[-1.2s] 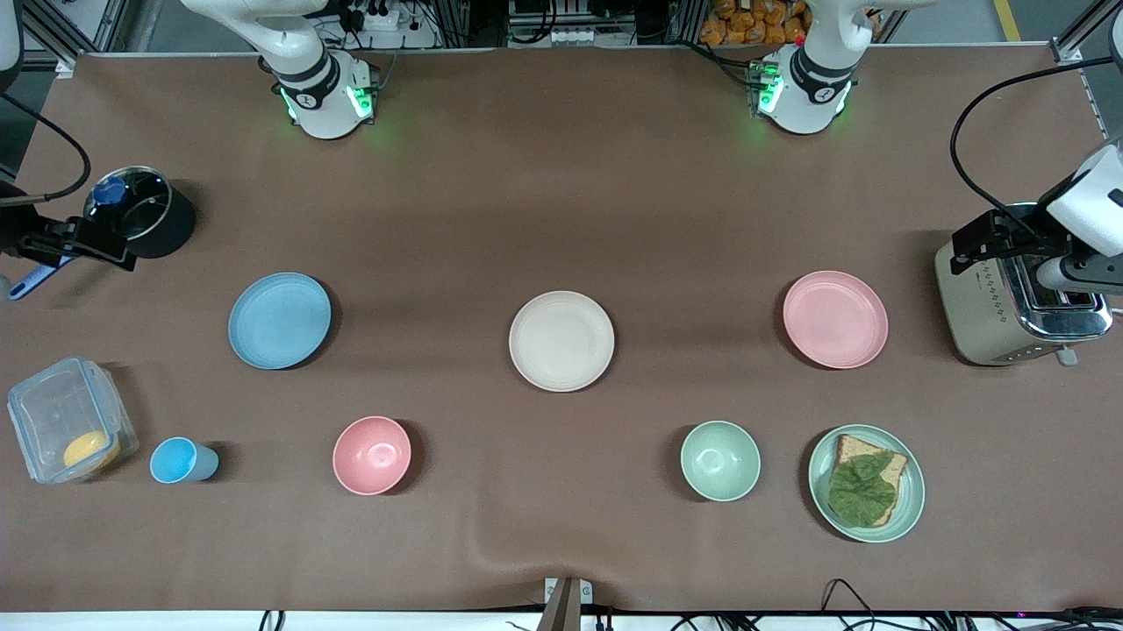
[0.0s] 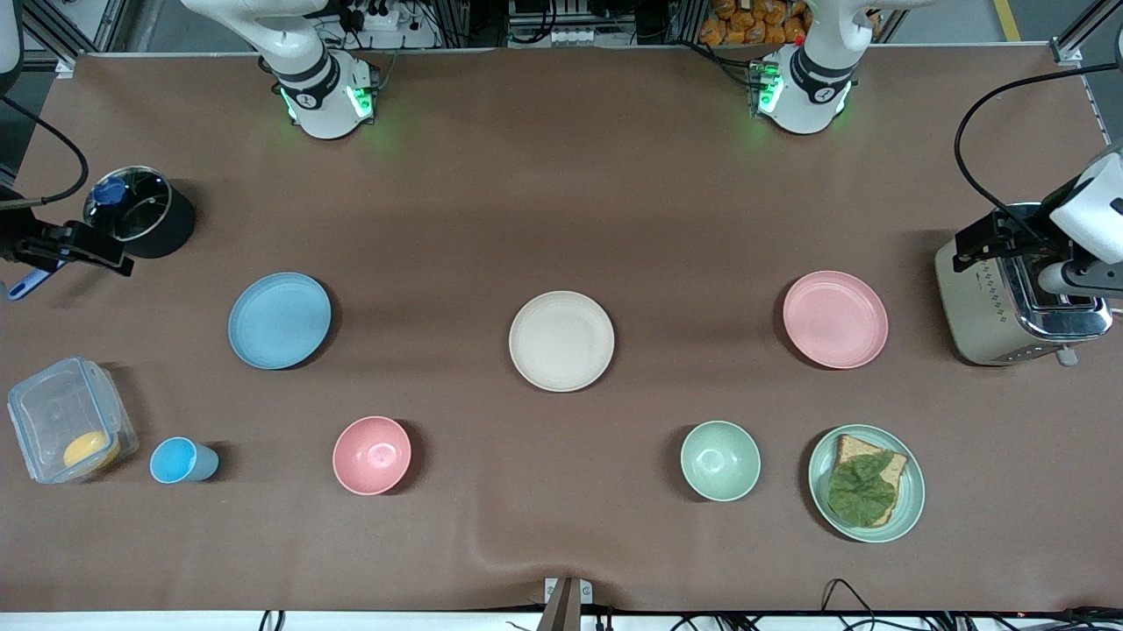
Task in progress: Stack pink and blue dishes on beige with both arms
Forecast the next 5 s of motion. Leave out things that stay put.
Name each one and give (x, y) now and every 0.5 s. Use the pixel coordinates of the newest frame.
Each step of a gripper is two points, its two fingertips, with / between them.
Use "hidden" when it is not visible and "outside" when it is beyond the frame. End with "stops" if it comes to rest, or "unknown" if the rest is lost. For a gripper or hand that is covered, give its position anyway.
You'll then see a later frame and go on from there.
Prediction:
pink plate: (835, 319) (835, 319) (835, 319) (835, 319) (835, 319) (835, 319) (835, 319) (835, 319) (826, 326) (752, 342) (631, 360)
robot's left gripper: (958, 266)/(1029, 272) (947, 268)/(1017, 274) (948, 272)/(1017, 277) (949, 284)/(1015, 287) (927, 340)/(983, 340) (873, 347)/(916, 342) (857, 329)/(895, 329) (863, 325)/(887, 327) (874, 330)/(876, 331) (817, 346)/(819, 346) (667, 364)/(669, 364)
robot's right gripper: (59, 265)/(128, 269) (69, 265)/(137, 268) (108, 292)/(167, 291) (167, 333)/(210, 327) (215, 336)/(248, 326) (238, 335)/(257, 328) (247, 328)/(248, 328) stops

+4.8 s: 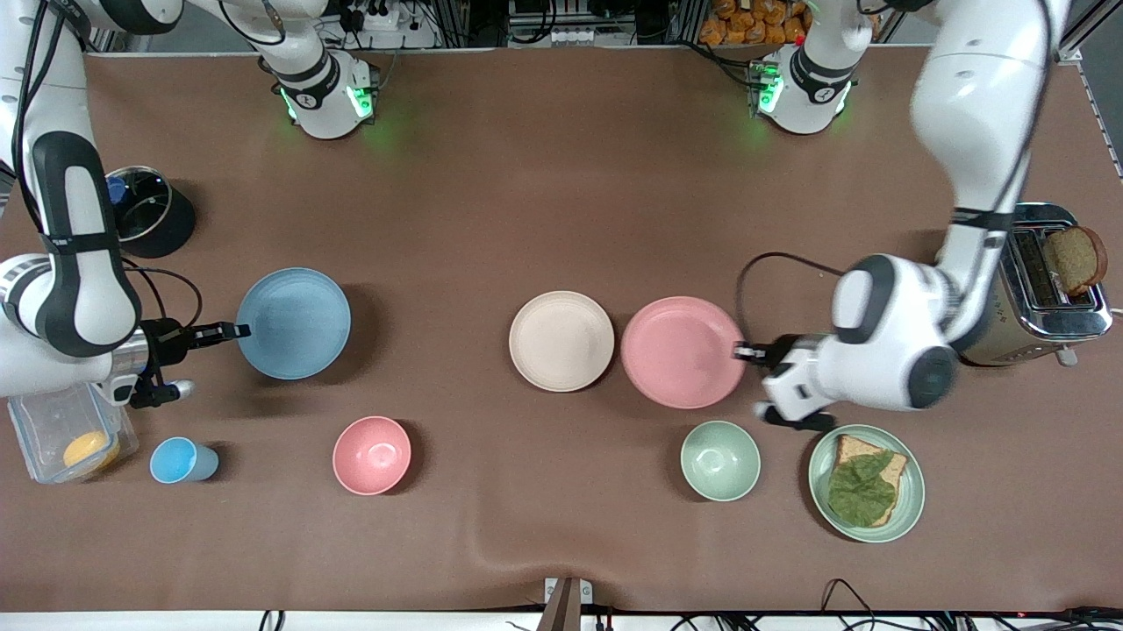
blue plate: (293, 323) (293, 323) (302, 322) (363, 321) (423, 320) (477, 324) (525, 333) (558, 339) stops
pink plate: (683, 352) (589, 365) (566, 353) (564, 348) (562, 342) (561, 340) (561, 340) (561, 340) hidden hidden hidden
robot's left gripper: (734, 352)/(737, 352) (632, 360)/(634, 360) (613, 344)/(622, 345) (621, 353)/(667, 363) (748, 380)/(808, 386) (870, 305)/(941, 304) (921, 260)/(990, 257) (927, 262)/(997, 261) (932, 264)/(1003, 263) (946, 271)/(1016, 268) (951, 272)/(1022, 269)
robot's right gripper: (246, 330)/(248, 330) (246, 330)/(247, 330) (248, 330)/(249, 330) (257, 331)/(258, 331) (342, 330)/(343, 330) (447, 319)/(448, 319) (495, 339)/(497, 339) (498, 346)/(517, 343) (428, 361)/(470, 358) (243, 367)/(290, 362) (126, 333)/(183, 331)

